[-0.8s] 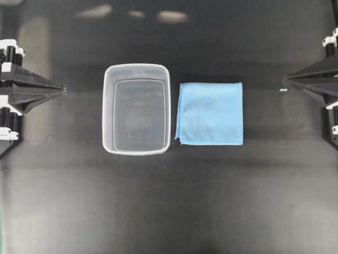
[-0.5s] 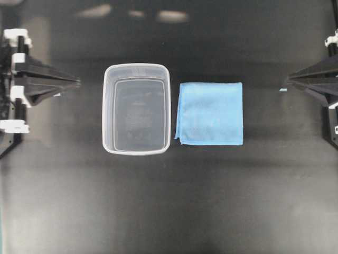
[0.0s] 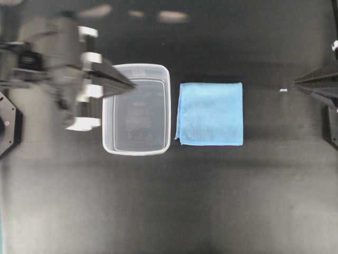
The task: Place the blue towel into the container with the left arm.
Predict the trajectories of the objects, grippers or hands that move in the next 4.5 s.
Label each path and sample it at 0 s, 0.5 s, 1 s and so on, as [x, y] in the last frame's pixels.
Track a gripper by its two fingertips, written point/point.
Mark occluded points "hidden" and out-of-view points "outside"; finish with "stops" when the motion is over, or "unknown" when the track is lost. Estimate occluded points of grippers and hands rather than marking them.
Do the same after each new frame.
blue towel: [210, 114] [210, 114] [210, 115] [210, 115] [203, 114] [169, 106] [141, 101] [139, 108] [139, 114] [139, 114]
robot's left gripper: [136, 83]/[136, 87] [195, 73]/[196, 113] [215, 87]/[215, 121] [212, 101]/[211, 130] [216, 116]/[216, 120] [179, 83]/[179, 89] [139, 95]/[139, 101] [138, 96]/[138, 107] [136, 76]/[140, 114] [105, 73]/[107, 114]
robot's right gripper: [299, 90]/[297, 79] [308, 107]/[301, 63] [336, 100]/[328, 53] [333, 102]/[326, 56] stops

